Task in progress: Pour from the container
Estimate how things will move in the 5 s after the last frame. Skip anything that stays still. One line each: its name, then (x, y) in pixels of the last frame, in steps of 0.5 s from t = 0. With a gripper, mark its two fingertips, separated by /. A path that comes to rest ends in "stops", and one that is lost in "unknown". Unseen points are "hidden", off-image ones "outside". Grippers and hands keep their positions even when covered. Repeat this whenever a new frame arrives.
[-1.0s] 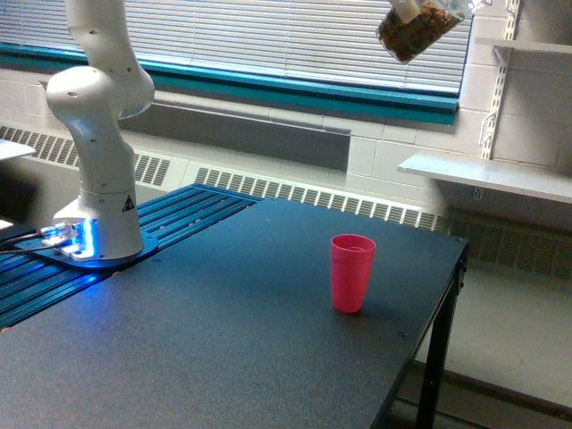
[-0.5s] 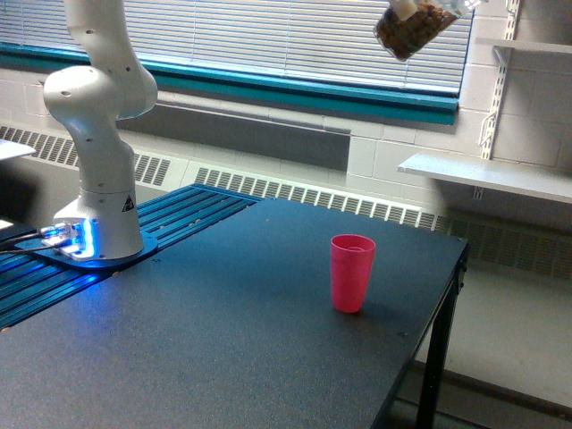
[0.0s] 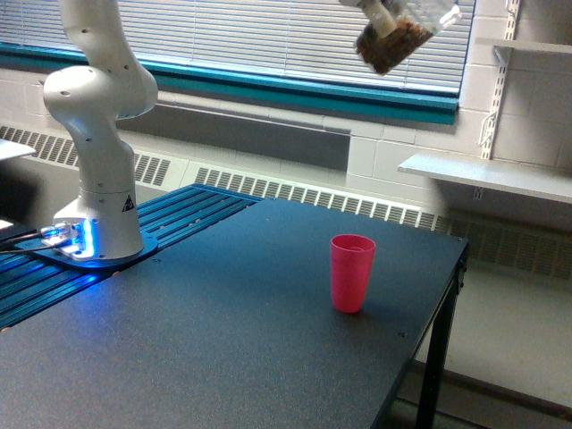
clear plastic container: (407, 27) (376, 61) (347, 108) (326, 143) (320, 158) (313, 173) (310, 183) (310, 188) (311, 193) (314, 195) (313, 198)
brown nuts and grains: (391, 44) (362, 82) (332, 125) (312, 158) (306, 172) (300, 186) (296, 196) (298, 199) (300, 203) (306, 206) (306, 209)
gripper: (399, 38)/(401, 38) (372, 73)/(373, 73) (342, 119)/(343, 119) (323, 153)/(323, 153) (312, 171)/(312, 170) (307, 183)/(306, 182) (308, 191)/(308, 190) (312, 192)/(311, 192) (308, 198)/(308, 198) (311, 199)/(310, 199) (308, 203)/(308, 203)

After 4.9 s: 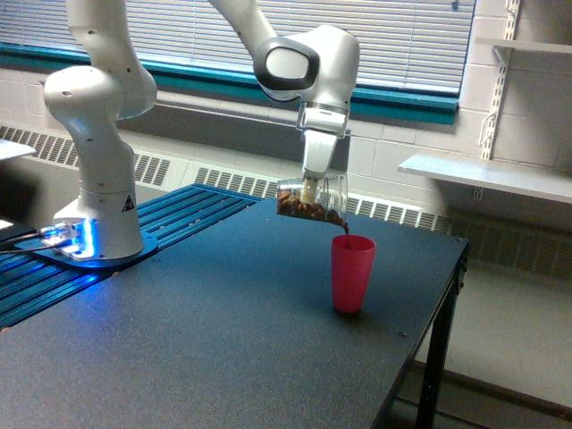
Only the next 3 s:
brown nuts and grains: (306, 209) (307, 210) (309, 209) (312, 211) (314, 213) (318, 216) hidden

